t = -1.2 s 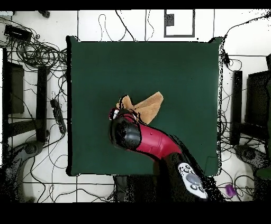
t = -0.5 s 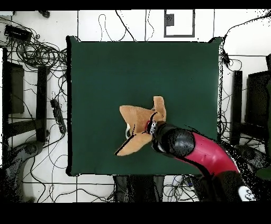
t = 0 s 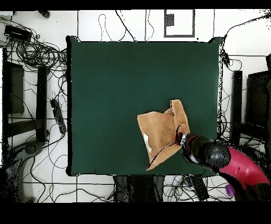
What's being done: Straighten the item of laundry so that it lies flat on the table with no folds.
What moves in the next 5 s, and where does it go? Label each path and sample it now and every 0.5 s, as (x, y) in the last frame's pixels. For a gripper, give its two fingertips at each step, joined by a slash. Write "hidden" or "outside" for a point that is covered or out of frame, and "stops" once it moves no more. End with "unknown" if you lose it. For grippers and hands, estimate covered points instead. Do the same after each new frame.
tan towel: (162, 132) (166, 136) (165, 136) (165, 136) (166, 137) (168, 138) stops
gripper: (178, 135)/(178, 135) (184, 140)/(184, 140) (174, 136)/(181, 138) (168, 134)/(176, 134) (167, 131)/(175, 131) (187, 126)/(196, 126) (200, 126)/(211, 127) (203, 121)/(213, 121) (191, 115)/(201, 115) (180, 112)/(189, 111) (191, 103)/(200, 102)

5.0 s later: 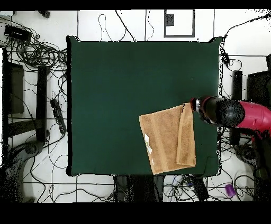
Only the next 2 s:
gripper: (190, 103)/(199, 103) (208, 99)/(217, 98) (214, 101)/(223, 98) (223, 101)/(231, 98) (237, 95)/(245, 90)

